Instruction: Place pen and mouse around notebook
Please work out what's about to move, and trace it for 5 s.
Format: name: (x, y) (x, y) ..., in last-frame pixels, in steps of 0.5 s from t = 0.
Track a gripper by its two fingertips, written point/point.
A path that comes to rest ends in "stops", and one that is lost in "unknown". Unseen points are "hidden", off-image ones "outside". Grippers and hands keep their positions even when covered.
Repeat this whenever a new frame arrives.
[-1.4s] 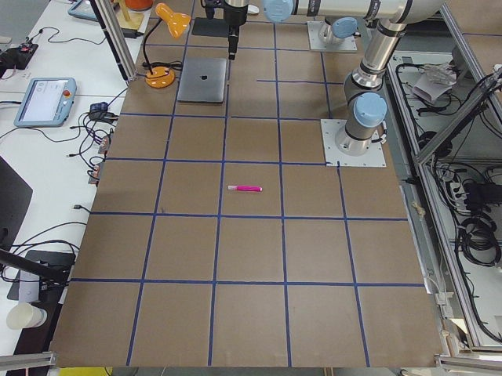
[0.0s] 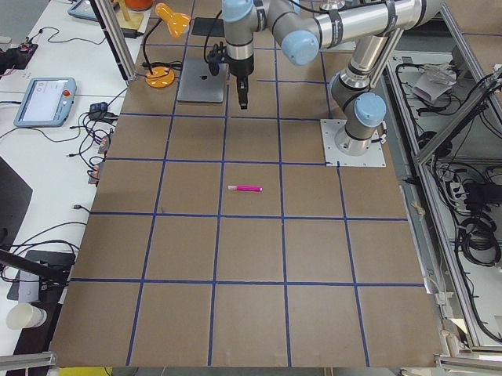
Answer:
pink pen: (245, 188) (245, 188) (245, 188) (245, 188) (245, 189) (243, 182) (237, 151) (233, 118) (239, 98) (246, 78) (249, 80)
white computer mouse: hidden hidden (249, 9) (249, 9) (249, 9) (246, 6) (226, 3) (207, 15) (206, 21) (206, 28) (206, 28)
right gripper: (244, 109)/(244, 102) (244, 145)/(244, 137) (243, 181)/(243, 172) (243, 196)/(243, 188) (244, 194)/(244, 188) (245, 186)/(243, 180) (239, 154)/(237, 149) (236, 119)/(232, 115) (242, 98)/(237, 96) (248, 78)/(243, 76) (251, 78)/(246, 76)
left gripper: outside outside (249, 12)/(249, 6) (249, 12)/(249, 7) (249, 12)/(249, 7) (245, 9)/(245, 4) (226, 6)/(226, 1) (207, 18)/(207, 12) (207, 24)/(207, 18) (207, 31)/(206, 24) (210, 21)/(209, 15)

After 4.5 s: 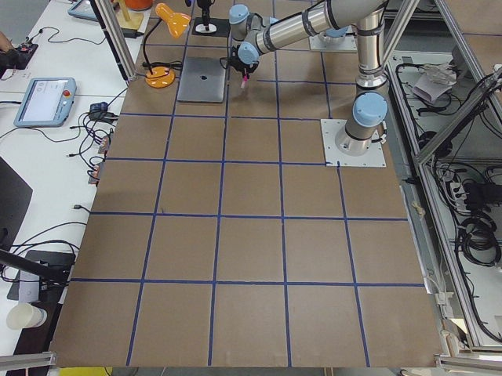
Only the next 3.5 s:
right gripper: (248, 78)/(243, 76) (251, 78)/(246, 76) (254, 77)/(249, 75) (248, 72)/(246, 69) (243, 67)/(242, 62) stops
left gripper: (207, 31)/(206, 24) (210, 21)/(209, 15) (213, 12)/(212, 7) outside outside outside outside outside

